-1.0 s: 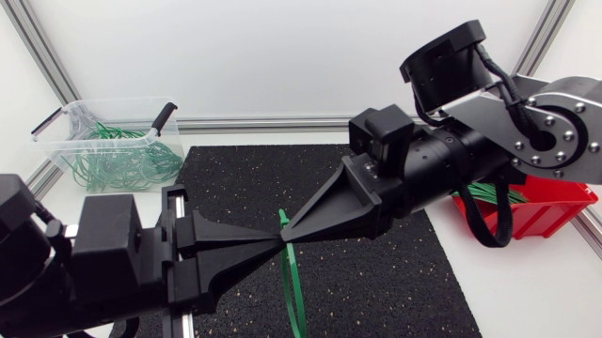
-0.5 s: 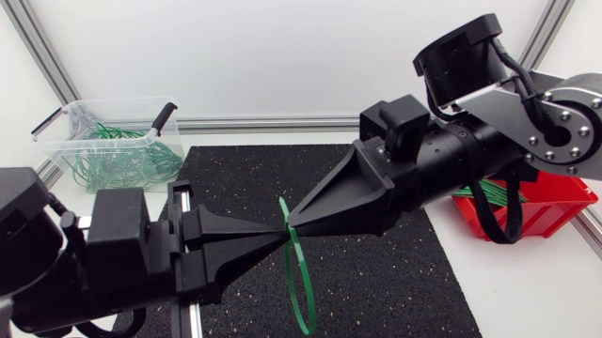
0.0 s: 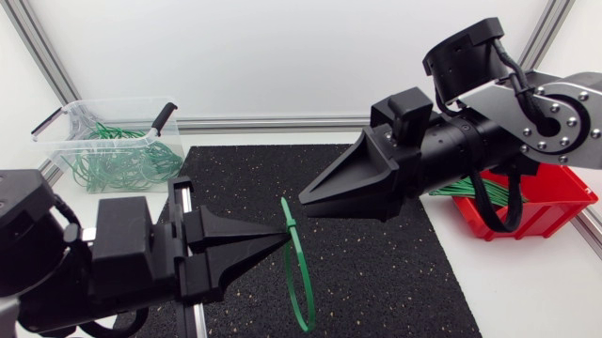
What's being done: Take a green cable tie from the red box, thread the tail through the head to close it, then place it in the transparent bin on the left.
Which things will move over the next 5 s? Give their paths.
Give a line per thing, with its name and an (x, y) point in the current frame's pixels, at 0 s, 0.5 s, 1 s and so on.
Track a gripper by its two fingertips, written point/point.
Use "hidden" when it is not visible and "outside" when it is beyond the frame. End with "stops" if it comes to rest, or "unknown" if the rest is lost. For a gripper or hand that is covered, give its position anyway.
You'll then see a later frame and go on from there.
green cable tie: (298, 269) (299, 272) (304, 271) (311, 281) (241, 184) (168, 91) (96, 52) (108, 107) (115, 141) stops
robot's left gripper: (292, 238)/(292, 239) (293, 242)/(293, 243) (295, 244)/(295, 245) (305, 262)/(305, 263) (245, 172)/(245, 173) (149, 75)/(149, 76) (80, 52)/(80, 52) (78, 109)/(114, 110) (59, 123)/(111, 124) (54, 165)/(113, 167) (54, 195)/(112, 196)
robot's right gripper: (296, 200)/(301, 214) (282, 214)/(285, 219) (282, 218)/(282, 219) (283, 219)/(283, 219) (296, 216)/(315, 220) (320, 200)/(353, 192) (334, 194)/(368, 183) (356, 192)/(393, 176) (428, 179)/(473, 166) (465, 193)/(518, 184) (469, 201)/(524, 195)

